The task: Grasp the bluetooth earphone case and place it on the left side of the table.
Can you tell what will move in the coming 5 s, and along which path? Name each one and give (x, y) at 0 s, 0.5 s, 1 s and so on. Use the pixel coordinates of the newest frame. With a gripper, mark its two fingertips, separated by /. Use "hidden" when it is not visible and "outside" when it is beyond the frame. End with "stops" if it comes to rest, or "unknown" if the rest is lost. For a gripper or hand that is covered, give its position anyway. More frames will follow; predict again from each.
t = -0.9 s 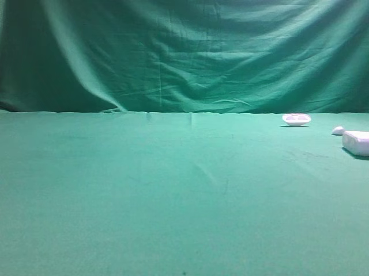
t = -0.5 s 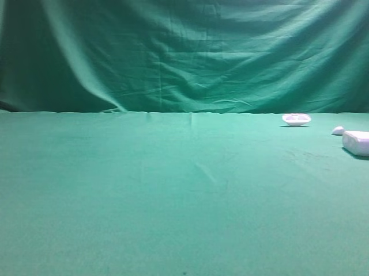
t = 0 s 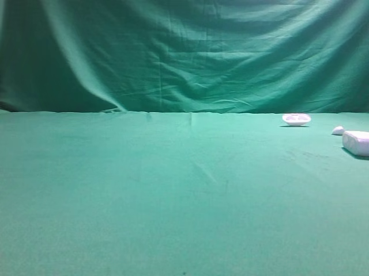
white earphone case: (358, 143) (358, 143) (358, 143) (358, 143) (358, 143) (358, 143) (357, 143) (335, 89) (146, 53) (36, 118) (24, 130)
black robot gripper: outside outside outside outside outside (345, 125)/(368, 125) (345, 148)/(368, 148) (316, 95)/(355, 95) (130, 57)/(164, 62) (15, 128)/(59, 128) (5, 95)/(57, 98)

